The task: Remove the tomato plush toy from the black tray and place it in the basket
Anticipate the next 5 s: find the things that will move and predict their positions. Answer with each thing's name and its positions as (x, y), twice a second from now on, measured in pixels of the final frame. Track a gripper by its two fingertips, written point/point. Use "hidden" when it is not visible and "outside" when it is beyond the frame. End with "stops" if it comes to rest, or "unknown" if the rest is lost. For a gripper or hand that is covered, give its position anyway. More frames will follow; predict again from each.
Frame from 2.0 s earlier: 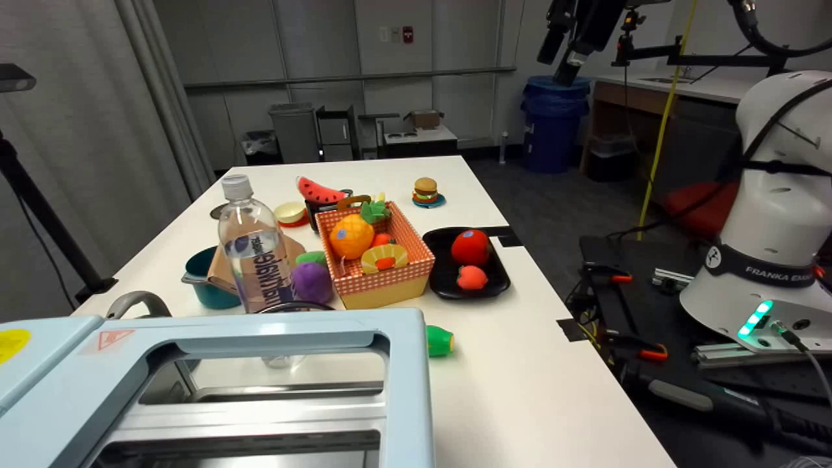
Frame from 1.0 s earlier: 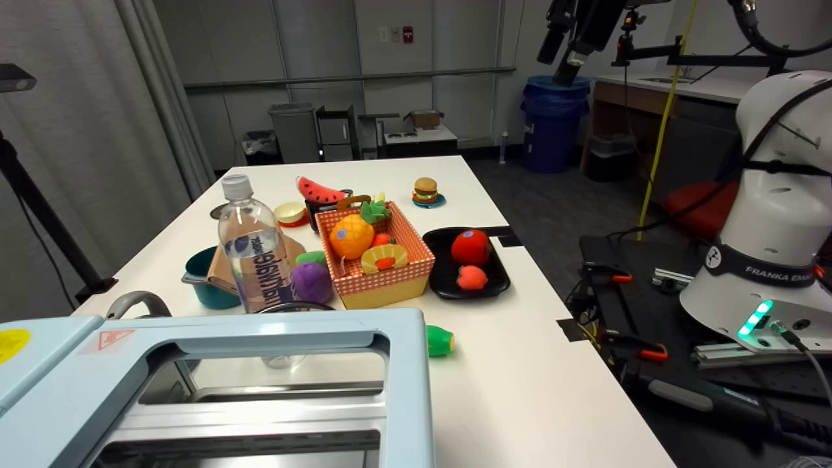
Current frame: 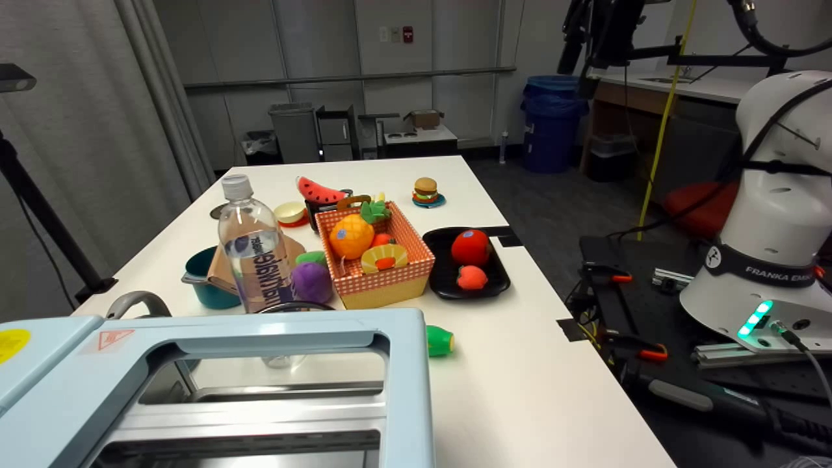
gripper: (565, 73)/(582, 96) (598, 70)/(617, 94) (623, 61)/(646, 84) (640, 54)/(665, 77) (639, 56)/(663, 80) (633, 54)/(655, 81) (626, 51)/(646, 80) (546, 133)/(558, 167) (515, 176)/(525, 210) (513, 208)/(524, 241) (513, 239)/(525, 272)

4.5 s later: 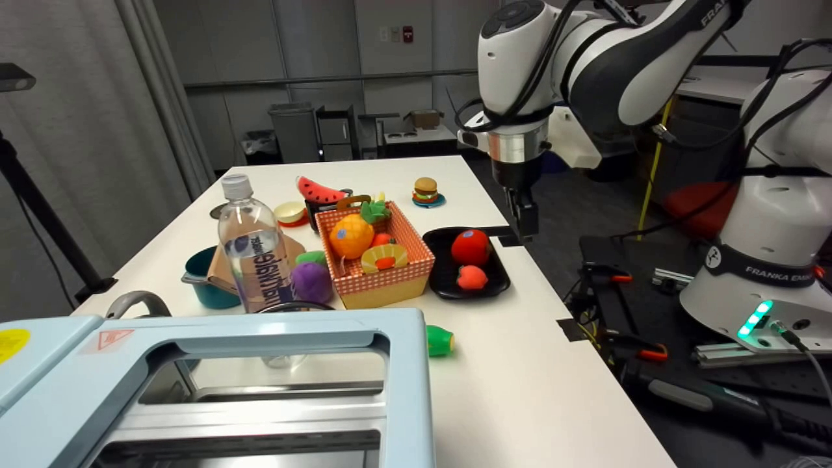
red tomato plush toy: (471, 248) (471, 248) (471, 248) (470, 249) (469, 250) (466, 252) (454, 248) (430, 229) (407, 212) (390, 194) (397, 186)
red checkered basket: (374, 256) (374, 256) (374, 256) (374, 256) (374, 256) (374, 256) (374, 256) (370, 255) (360, 251) (350, 242) (361, 251)
pineapple plush toy: (356, 231) (356, 231) (356, 231) (356, 231) (356, 231) (356, 231) (356, 231) (353, 231) (344, 225) (334, 218) (348, 224)
yellow pineapple ring toy: (383, 260) (383, 260) (383, 260) (383, 260) (383, 260) (383, 260) (383, 260) (376, 259) (359, 254) (343, 243) (355, 254)
red toy strawberry: (382, 243) (382, 243) (382, 243) (382, 243) (382, 243) (382, 243) (382, 243) (380, 241) (373, 233) (364, 221) (377, 233)
small orange toy fruit: (385, 266) (385, 266) (385, 266) (385, 266) (385, 266) (385, 266) (385, 266) (380, 264) (371, 251) (350, 244) (359, 260)
gripper: (513, 205)/(524, 238) (513, 239)/(526, 272) (508, 237)/(519, 270) (494, 228)/(505, 260) (480, 241)/(490, 271) (479, 255)/(484, 271) (474, 258)/(474, 258) (443, 239)/(443, 239) (423, 224)/(423, 224) (409, 209)/(409, 209) (412, 204)/(412, 204)

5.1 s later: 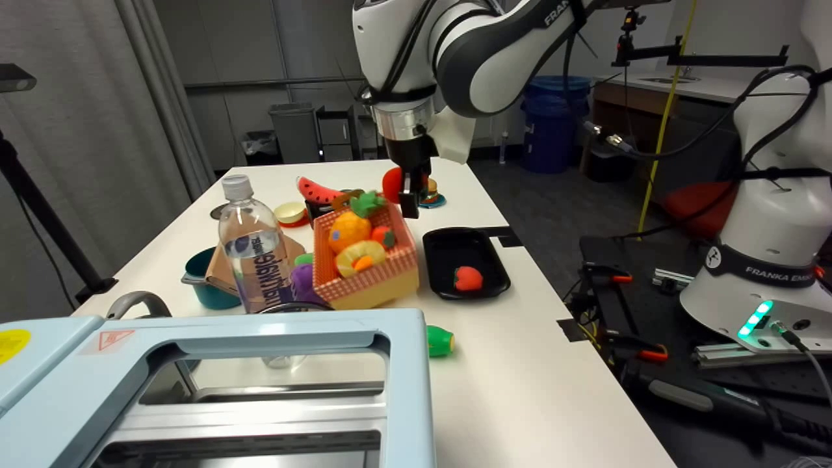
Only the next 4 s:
red tomato plush toy: (400, 185) (404, 181) (395, 222) (389, 235) (384, 243) (381, 247) (367, 255) stops
pineapple plush toy: (354, 226) (369, 234) stops
yellow pineapple ring toy: (360, 259) (382, 268) stops
red toy strawberry: (382, 238) (394, 250) (394, 251) hidden hidden hidden hidden hidden (395, 251)
gripper: (420, 204)/(420, 204) (434, 173)/(434, 173) (419, 233)/(419, 233) (409, 254)/(409, 266) (409, 253)/(409, 265) (408, 248)/(408, 269) (407, 238)/(406, 272) (399, 230)/(396, 263) (398, 227)/(394, 260)

